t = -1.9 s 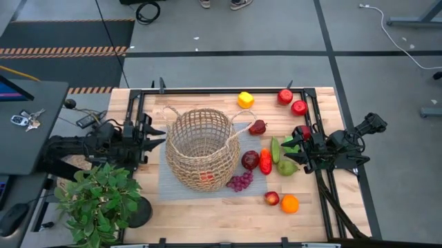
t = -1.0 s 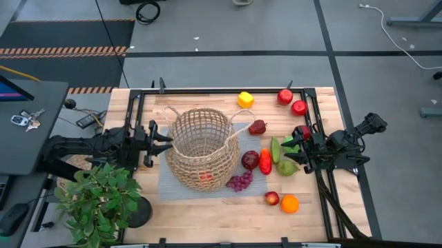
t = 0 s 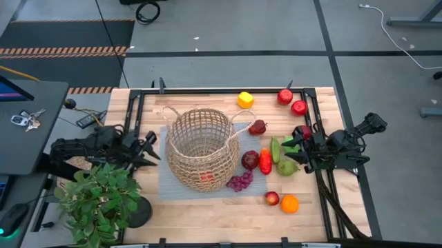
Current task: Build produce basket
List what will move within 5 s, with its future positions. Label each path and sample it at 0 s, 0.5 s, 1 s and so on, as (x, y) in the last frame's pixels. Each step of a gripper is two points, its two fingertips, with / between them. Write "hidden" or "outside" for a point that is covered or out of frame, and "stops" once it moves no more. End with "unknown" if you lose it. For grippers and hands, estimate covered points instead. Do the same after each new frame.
robot's right gripper: (284, 154)/(281, 145) (284, 153)/(281, 144) (284, 124)/(287, 117) (278, 132)/(280, 124) (280, 114)/(285, 109) (272, 115)/(277, 111) (264, 110)/(270, 105) (253, 105)/(260, 98) (242, 104)/(252, 93) (241, 101)/(252, 91) (243, 106)/(253, 97)

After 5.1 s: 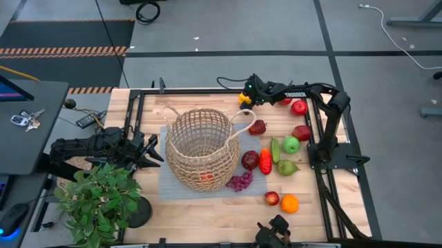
yellow bell pepper: (246, 99) (247, 90) (244, 85) (236, 97) (233, 101) (233, 105) (233, 109) (231, 111) (230, 114) (229, 113) (228, 110)
robot's right gripper: (243, 106)/(253, 97) (245, 96)/(253, 88) (241, 91)/(247, 80) (233, 106)/(236, 91) (232, 109)/(233, 93) (233, 114)/(230, 103) (233, 112)/(231, 100) (230, 112)/(236, 95) (227, 120)/(231, 111) (226, 121)/(230, 119) (226, 108)/(226, 117)

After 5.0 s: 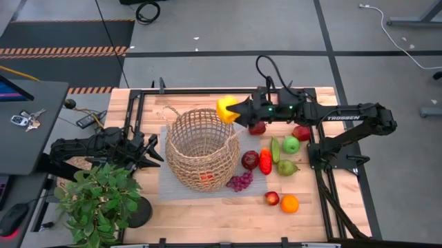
yellow bell pepper: (228, 110) (228, 106) (228, 105) (228, 106) (229, 107) (229, 107) (221, 113) (202, 114) (195, 123) (193, 133) (195, 142)
robot's right gripper: (226, 108)/(226, 117) (227, 105)/(226, 114) (227, 107)/(226, 112) (227, 113)/(226, 106) (226, 118)/(227, 101) (226, 117)/(227, 101) (221, 125)/(222, 108) (200, 122)/(203, 105) (196, 130)/(196, 114) (197, 142)/(194, 127) (198, 149)/(195, 134)

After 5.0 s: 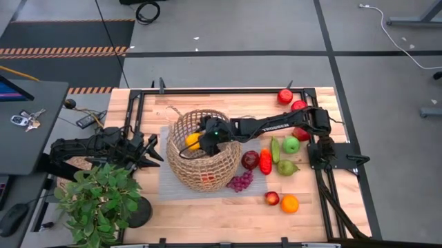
yellow bell pepper: (195, 142) (196, 147) (198, 151) (200, 155) stops
robot's right gripper: (198, 149)/(195, 134) (201, 148)/(196, 131) (197, 129)/(197, 110) (214, 112)/(220, 91) (242, 155)/(239, 134) (250, 163)/(249, 146) (247, 164)/(247, 147) (245, 168)/(244, 151) (244, 166)/(243, 150) (244, 161)/(244, 146) (246, 160)/(244, 143)

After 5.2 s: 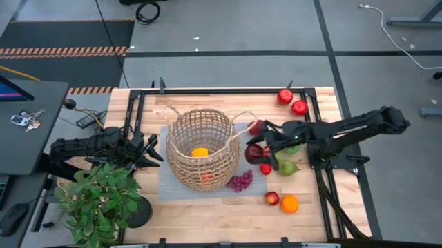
dark red onion: (255, 154) (254, 135) (252, 118) (245, 116) (240, 117) (237, 117) (235, 116) (229, 113) (228, 110) (226, 106) (217, 109)
robot's right gripper: (250, 161)/(246, 145) (253, 147)/(250, 127) (247, 128)/(252, 106) (236, 130)/(243, 112) (228, 127)/(233, 120) (227, 127)/(231, 121) (226, 128)/(233, 111) (223, 119)/(227, 100) (221, 108)/(223, 95) (223, 103)/(224, 90) (218, 106)/(219, 93)

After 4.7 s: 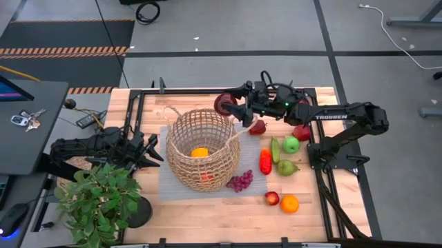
dark red onion: (226, 105) (212, 113) (201, 119) (198, 127) (199, 137) (196, 138) (195, 140) stops
robot's right gripper: (221, 104)/(223, 91) (210, 111)/(211, 97) (192, 126)/(193, 109) (191, 142)/(187, 125) (195, 154)/(188, 138) (193, 148)/(188, 131) (194, 118)/(196, 99) (217, 121)/(220, 100) (239, 153)/(240, 132) (248, 169)/(251, 149) (247, 168)/(256, 154)

